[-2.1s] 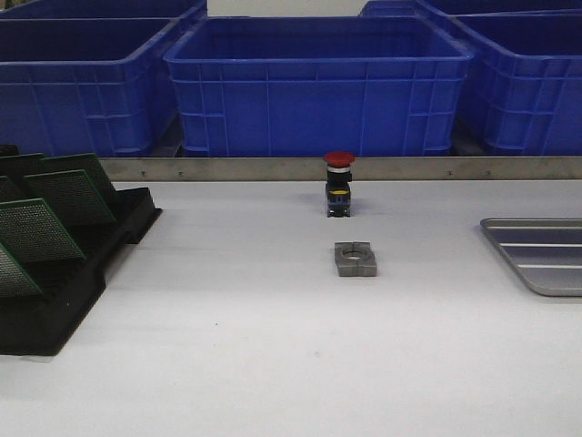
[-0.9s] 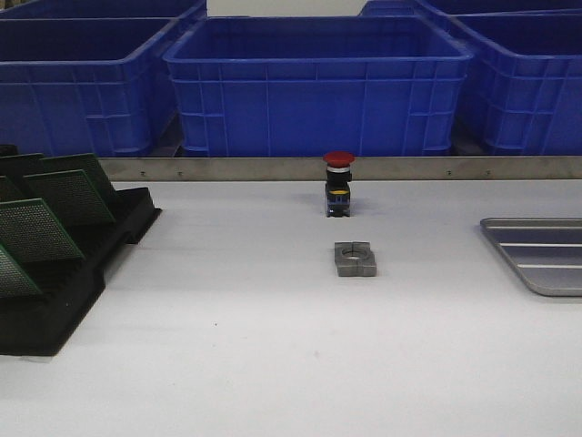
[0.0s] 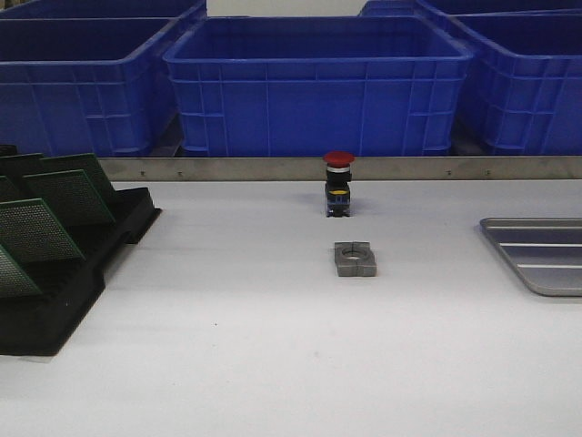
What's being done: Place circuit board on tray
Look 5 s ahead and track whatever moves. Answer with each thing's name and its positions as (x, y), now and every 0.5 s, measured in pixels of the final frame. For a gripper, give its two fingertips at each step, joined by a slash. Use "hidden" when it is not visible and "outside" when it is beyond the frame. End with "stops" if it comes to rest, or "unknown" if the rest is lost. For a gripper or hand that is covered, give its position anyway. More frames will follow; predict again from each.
green perforated circuit board: (7, 273) (7, 273) (7, 273) (7, 273) (7, 273) (3, 253) (50, 210) (135, 244) (179, 285) stops
robot's left gripper: outside outside outside outside (9, 254)/(2, 278) outside outside (171, 251)/(171, 252) (195, 278)/(194, 279) stops
robot's right gripper: outside outside outside outside outside outside outside outside outside outside (344, 231)/(382, 202)

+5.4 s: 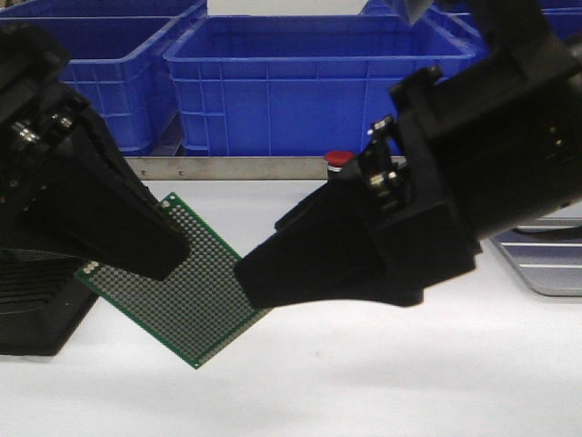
green perforated circuit board: (182, 281) (183, 281) (325, 238) (468, 194) (562, 215) (559, 262) stops
green perforated circuit board: (34, 231) (34, 231) (34, 231) (34, 231) (34, 231) (34, 231) (34, 231) (34, 231) (34, 231) (27, 180) (120, 171)
robot's left gripper: (196, 276)/(196, 278) (196, 276)/(196, 277) (194, 246)/(186, 300) (140, 124)/(145, 171) (142, 121)/(149, 167) (140, 112)/(146, 158) (29, 110)/(25, 165) (59, 195)/(56, 246) (71, 223)/(71, 241) (64, 192)/(64, 193) (143, 162)/(143, 163)
robot's right gripper: (224, 284)/(265, 249) (173, 318)/(192, 302) (184, 302)/(185, 301) (402, 203)/(403, 204) outside outside (575, 154)/outside (566, 148)/outside (564, 147)/outside (555, 130)/outside (414, 108)/(454, 99)

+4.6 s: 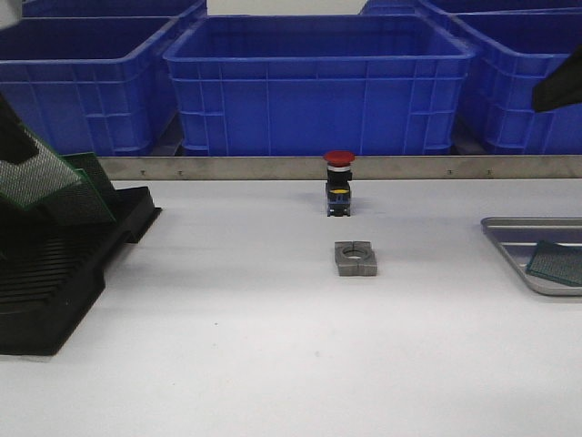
green perforated circuit board: (25, 168) (144, 172) (201, 183) (210, 182) (268, 167) (452, 149) (509, 212) (556, 263) stops
robot's left gripper: (60, 162)/(60, 163) (170, 161)/(170, 162) (224, 170)/(224, 171) (229, 172)/(229, 174) (216, 126)/(227, 167) (186, 82)/(206, 122) (186, 81)/(205, 121) (179, 65)/(202, 105) outside outside outside
robot's right gripper: (548, 111)/outside (369, 128)/(405, 109) (216, 233)/(255, 184) (211, 216)/(213, 213) (248, 197)/(249, 196) (489, 157)/(490, 157) (566, 230)/(575, 232) (561, 185)/outside outside outside outside

